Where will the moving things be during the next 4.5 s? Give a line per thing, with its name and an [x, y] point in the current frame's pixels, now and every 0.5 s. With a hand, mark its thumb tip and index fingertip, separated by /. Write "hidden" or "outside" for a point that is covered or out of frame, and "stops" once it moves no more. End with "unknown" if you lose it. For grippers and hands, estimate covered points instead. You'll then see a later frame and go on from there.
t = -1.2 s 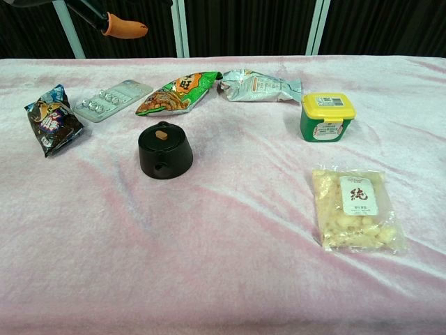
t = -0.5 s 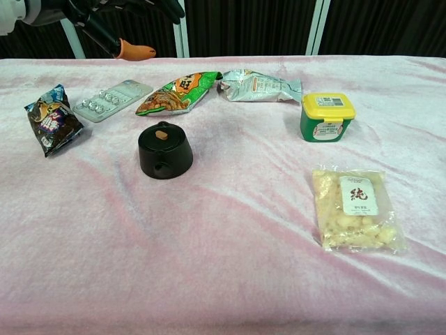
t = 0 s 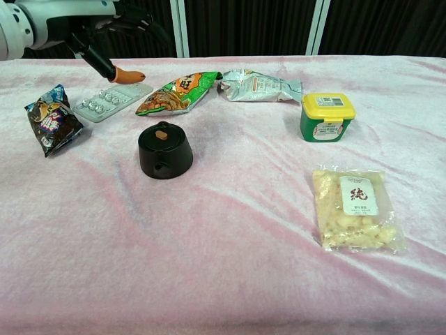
black teapot lid with brown knob: [162, 137] [162, 137] [163, 137] [164, 137] [164, 137] [165, 134] [169, 119] [128, 104] [68, 159] [77, 189]
five-fingered robot hand: [145, 77]/[167, 46] [141, 124]/[161, 101] [155, 141]/[167, 128] [166, 140]/[172, 131] [166, 137]/[168, 130] [168, 133]/[169, 127] [171, 115]/[173, 109] [130, 100]/[132, 94] [69, 156]/[73, 150] [77, 183]/[82, 179]

